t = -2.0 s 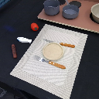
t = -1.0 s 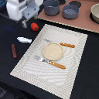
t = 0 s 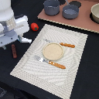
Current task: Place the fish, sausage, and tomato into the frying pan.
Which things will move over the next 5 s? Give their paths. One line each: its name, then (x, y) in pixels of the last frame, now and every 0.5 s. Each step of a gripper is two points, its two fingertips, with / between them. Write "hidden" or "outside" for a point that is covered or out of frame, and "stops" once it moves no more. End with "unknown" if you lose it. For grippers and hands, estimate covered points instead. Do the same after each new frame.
brown sausage: (14, 51) (14, 51) (14, 51) (14, 51) (14, 51) (20, 44) (30, 30) (40, 18) (50, 8) (55, 5) (60, 3)
gripper: (5, 45)/(19, 39) (4, 49)/(18, 43) (4, 52)/(18, 46) (6, 52)/(17, 48) (11, 50)/(14, 49) (16, 45)/(18, 44) (27, 29)/(30, 27) (39, 15)/(41, 13) (48, 7)/(50, 5) (54, 4)/(56, 2) (60, 2)/(61, 1)

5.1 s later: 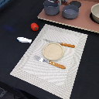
brown sausage: (61, 2) (67, 1) (71, 1) (73, 6) (70, 12) stops
gripper: (61, 2)/(62, 0) outside outside (72, 5)/(73, 3) (70, 7)/(73, 4) outside outside (58, 3)/outside (49, 11)/(60, 6) (41, 22)/(52, 17) (34, 33)/(44, 27)

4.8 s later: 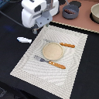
white toy fish: (24, 40) (24, 40) (24, 40) (24, 40) (24, 40) (24, 40) (24, 40) (29, 36) (38, 25) (47, 15) (56, 6)
gripper: (37, 30)/(47, 24) (30, 35)/(39, 28) (26, 38)/(34, 30) (21, 40)/(29, 32) (22, 43)/(29, 35) (23, 42)/(29, 35) (24, 40)/(27, 38) (28, 37)/(30, 35) (38, 25)/(40, 23) (49, 14)/(50, 12) (57, 5)/(57, 2)

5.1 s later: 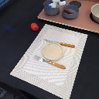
white toy fish: (57, 4) (63, 2) (67, 3) (71, 7) (70, 12) (70, 13) stops
gripper: (59, 3)/(59, 1) outside (69, 3)/(69, 1) (72, 6)/(72, 4) (73, 5)/outside outside outside outside outside (47, 6)/(58, 2) (39, 16)/(51, 13)

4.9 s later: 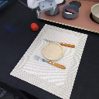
red tomato: (35, 27) (35, 27) (35, 27) (35, 27) (35, 27) (35, 27) (38, 23) (49, 9) (58, 0) (65, 0) (69, 3)
gripper: (41, 14)/(52, 11) (32, 23)/(44, 19) (30, 25)/(41, 22) (29, 26)/(40, 24) (28, 28)/(39, 25) (30, 29)/(38, 26) (35, 24)/(41, 21) (45, 12)/(51, 9) outside outside (66, 2)/outside

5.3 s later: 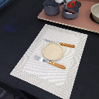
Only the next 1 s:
red tomato: (71, 4) (70, 7) (67, 9)
gripper: (67, 5)/(73, 2) (68, 7)/(75, 3) outside

